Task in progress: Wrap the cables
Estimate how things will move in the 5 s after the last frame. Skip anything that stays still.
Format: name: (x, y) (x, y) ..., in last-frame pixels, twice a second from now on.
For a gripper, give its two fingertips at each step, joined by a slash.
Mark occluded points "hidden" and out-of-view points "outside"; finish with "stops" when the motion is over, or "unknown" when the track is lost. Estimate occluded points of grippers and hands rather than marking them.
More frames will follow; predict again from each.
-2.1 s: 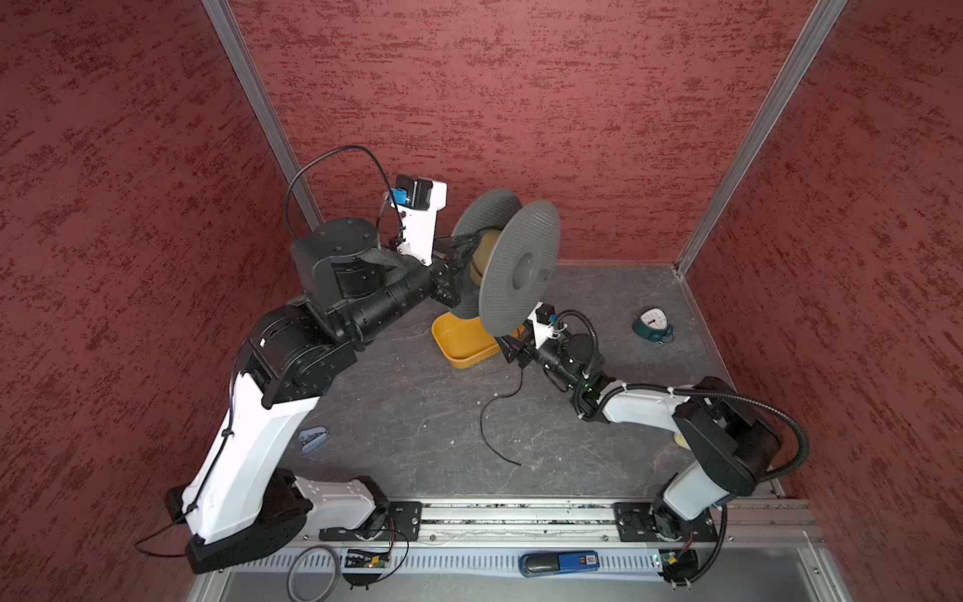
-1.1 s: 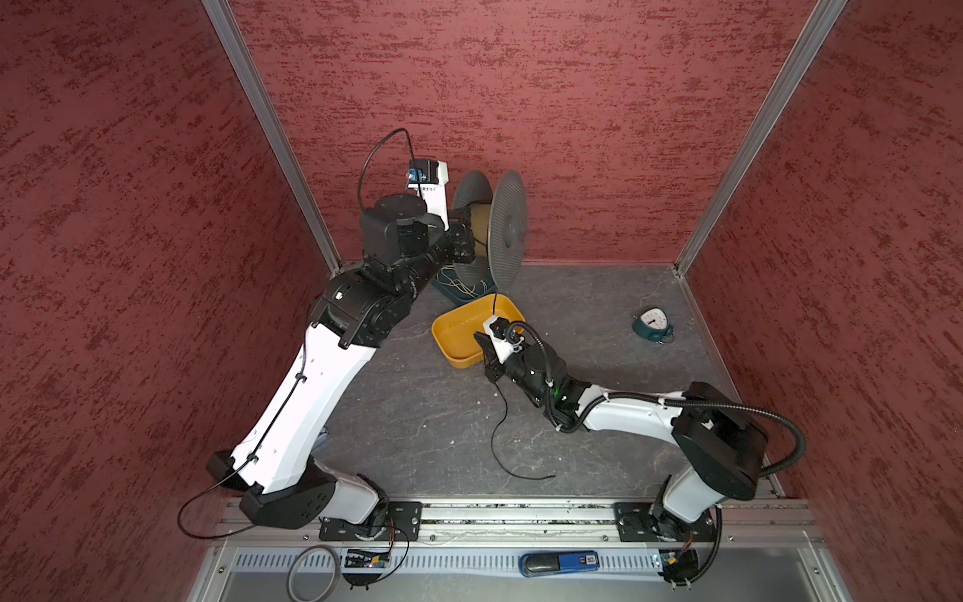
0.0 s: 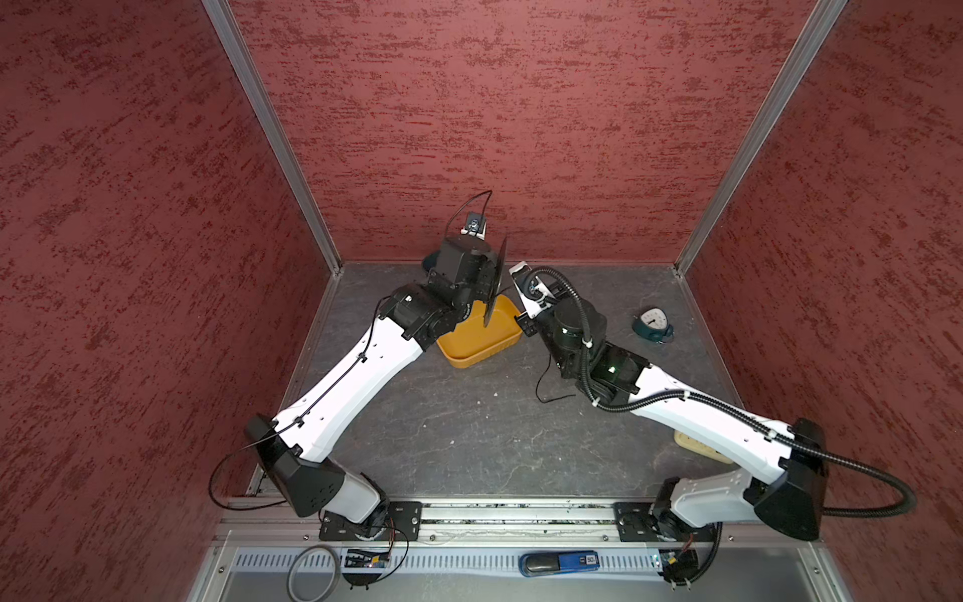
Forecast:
grey cable spool: (481, 278) (495, 296) (511, 296) (521, 289) (529, 280) (530, 274) (529, 271) (527, 271) (514, 258) (502, 258) (503, 277)
black cable: (548, 349) (546, 311) (553, 307) (561, 324) (566, 324) (570, 323) (570, 326) (569, 323) (549, 327) (511, 338) (512, 343)
robot's left gripper: (469, 258)/(471, 259) (486, 273)/(487, 274) (502, 279)/(504, 280) (507, 269)/(509, 271) (514, 253)/(516, 254) (509, 245)/(511, 246) (511, 246)/(513, 248) (510, 247)/(512, 249) (494, 237)/(496, 238) (478, 232)/(480, 232) (485, 255)/(486, 255)
robot's right gripper: (525, 279)/(526, 279) (533, 261)/(534, 260) (552, 263)/(554, 262) (555, 298)/(568, 291) (567, 315)/(588, 298) (558, 324)/(578, 313) (561, 330)/(579, 318) (553, 318)/(573, 306) (542, 319)/(542, 318) (504, 341)/(504, 341) (500, 332)/(501, 331)

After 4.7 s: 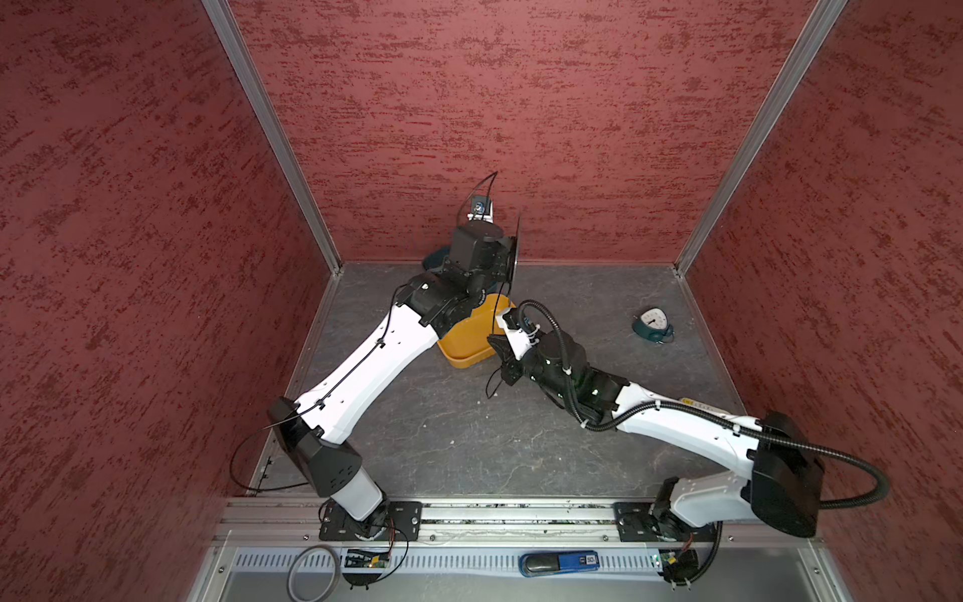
grey cable spool: (500, 263) (506, 286) (509, 295) (510, 295) (510, 307) (509, 318) (509, 328) (505, 324) (501, 311) stops
black cable: (495, 343) (523, 343) (540, 339) (549, 333) (550, 322) (551, 312) (552, 304) (546, 291) (539, 274) (543, 274) (546, 280)
robot's left gripper: (484, 240)/(487, 240) (487, 265)/(489, 265) (505, 274)/(507, 275) (510, 273)/(511, 274) (509, 299)/(511, 300) (505, 306)/(506, 307) (502, 310)/(504, 311) (492, 299)/(494, 300) (480, 288)/(482, 289) stops
robot's right gripper: (488, 341)/(488, 340) (520, 324)/(521, 323) (538, 308)/(540, 308) (543, 296)/(547, 294) (559, 285)/(563, 283) (557, 285)/(558, 285) (565, 292)/(568, 291) (553, 325)/(560, 323) (557, 331)/(576, 325) (566, 325)/(579, 324) (555, 324)/(561, 323)

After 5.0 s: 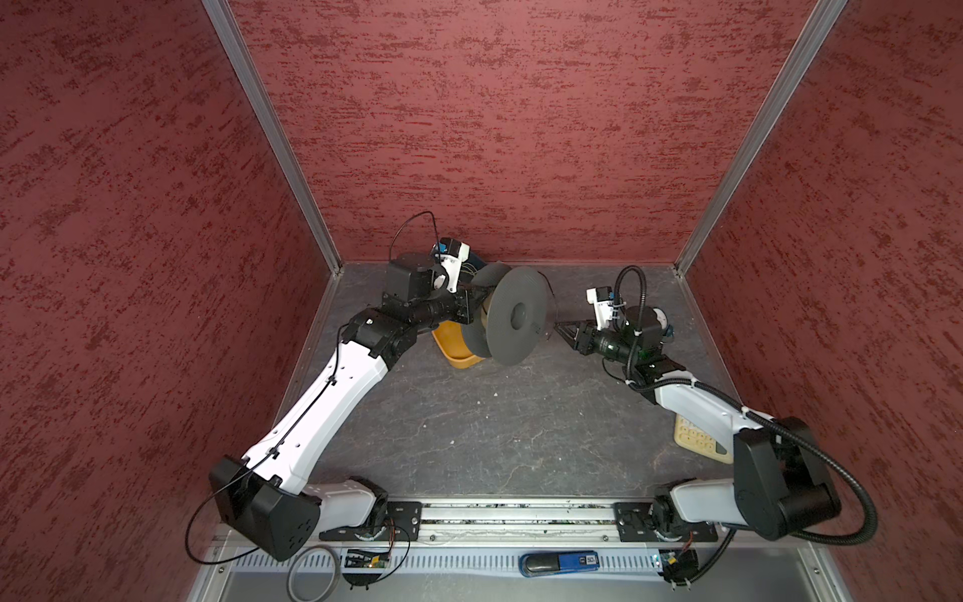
grey cable spool: (506, 312) (507, 312) (510, 296) (513, 285) (516, 284) (514, 293) stops
black cable: (546, 280) (549, 286) (550, 308) (541, 324) (518, 330) (507, 323) (501, 315) (489, 310) (491, 314) (509, 322) (530, 328)
robot's left gripper: (486, 291)/(487, 292) (487, 290)/(488, 290) (482, 288)/(483, 288) (492, 271)/(493, 270) (498, 279)/(499, 278) (498, 285)/(500, 285) (494, 283)/(495, 283) (494, 285)/(495, 285) (496, 282)/(497, 282) stops
robot's right gripper: (555, 324)/(561, 323) (551, 322)/(552, 322) (550, 336)/(550, 336) (531, 344)/(532, 344) (505, 337)/(505, 337) (504, 335)/(504, 334) (505, 342)/(512, 340) (517, 354)/(527, 351) (535, 357)/(545, 353) (558, 352)/(572, 347) (568, 338)/(577, 337)

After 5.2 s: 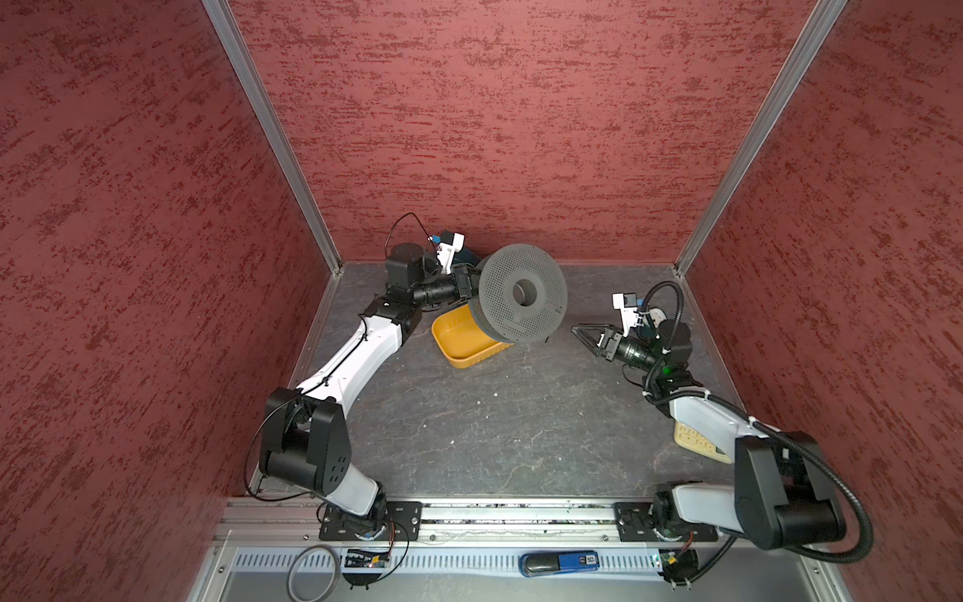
grey cable spool: (518, 293) (526, 293) (534, 293) (537, 294) (536, 295) (544, 297) (563, 305) (566, 322) (567, 332) (570, 335) (572, 340)
black cable: (539, 331) (551, 332) (563, 334) (569, 333) (573, 332) (581, 335) (596, 347) (599, 357) (598, 364) (602, 363) (606, 362)
robot's left gripper: (495, 278)/(495, 278) (501, 279)/(502, 279) (514, 278)/(514, 278) (516, 280)/(517, 280) (511, 283)/(515, 281) (499, 290)/(507, 285) (489, 300)/(499, 296) (481, 310)/(492, 306) stops
robot's right gripper: (572, 328)/(577, 327) (567, 308)/(566, 307) (565, 301)/(563, 301) (564, 301)/(563, 301) (564, 303)/(564, 303) (573, 302)/(573, 303) (595, 318)/(595, 319) (597, 339)/(597, 340) (596, 351)/(596, 351) (597, 350)/(598, 353) (598, 353)/(600, 360)

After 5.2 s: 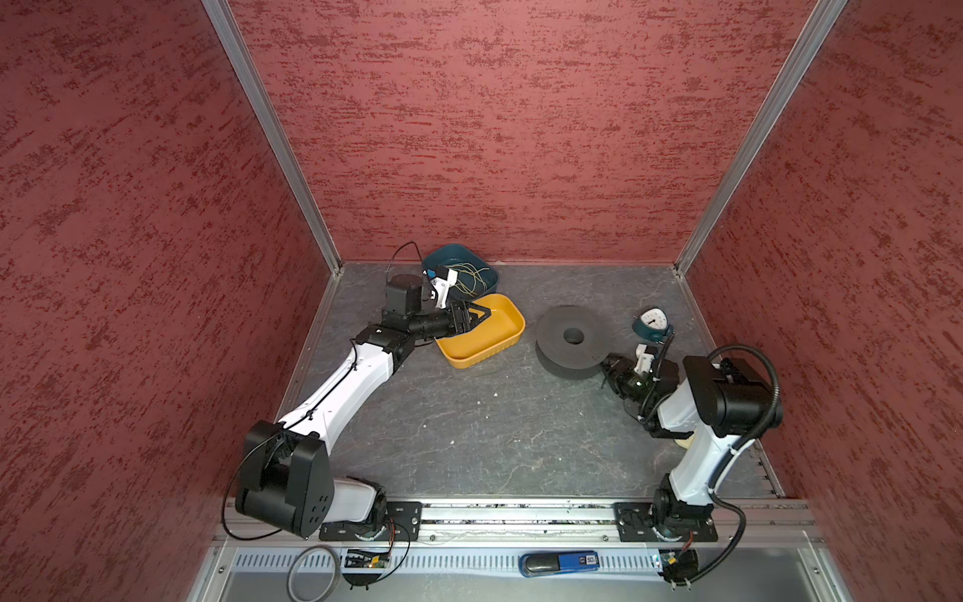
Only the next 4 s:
black cable: (608, 361) (610, 352) (613, 342) (611, 331) stops
robot's left gripper: (478, 317)/(490, 313) (479, 315)/(491, 312) (478, 319)/(490, 315) (465, 325)/(479, 320) (431, 333)/(460, 324) (387, 347)/(424, 345) (381, 339)/(417, 339) (368, 339)/(403, 334) (369, 338)/(404, 334)
robot's right gripper: (599, 355)/(603, 364) (606, 359)/(614, 369) (609, 365)/(617, 376) (617, 353)/(630, 366) (624, 338)/(646, 355) (643, 329)/(675, 346) (640, 347)/(677, 357) (633, 343)/(669, 351) (634, 335)/(670, 343)

